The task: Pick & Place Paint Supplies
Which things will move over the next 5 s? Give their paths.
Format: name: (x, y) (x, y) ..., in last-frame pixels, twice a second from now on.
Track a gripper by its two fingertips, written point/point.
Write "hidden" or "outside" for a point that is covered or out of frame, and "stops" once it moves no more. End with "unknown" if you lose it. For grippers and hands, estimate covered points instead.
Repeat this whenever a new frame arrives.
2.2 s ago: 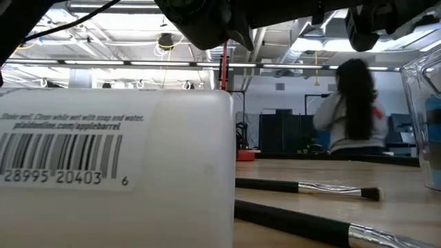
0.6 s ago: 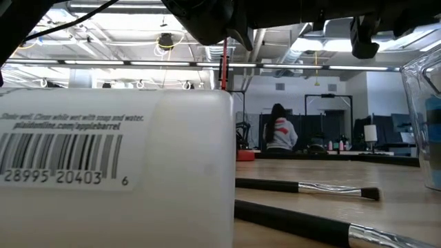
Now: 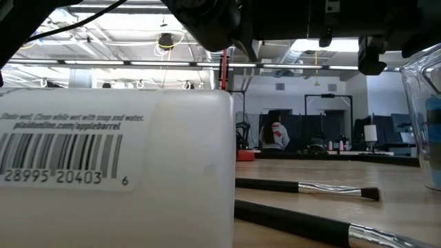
clear plastic bin: (426, 117) (426, 117) (426, 117) (426, 117) (426, 117) (426, 117) (422, 116) (421, 116) (421, 116) (418, 116) (415, 116)

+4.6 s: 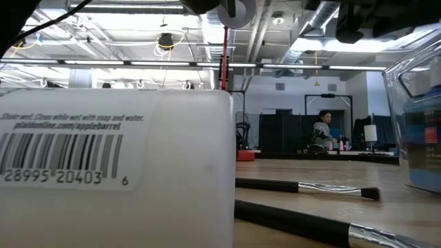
robot's left gripper: outside outside outside outside outside outside (129, 100)/(131, 90) (20, 114)/(21, 118) outside outside (90, 128)/(91, 121)

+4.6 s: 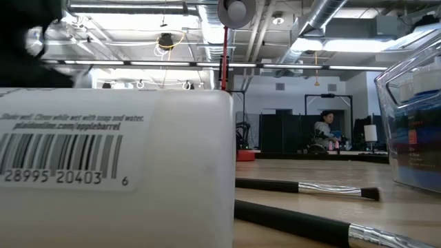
robot's left gripper: outside (107, 117)/(108, 108) (201, 36)/(201, 17) outside outside outside outside outside outside outside outside

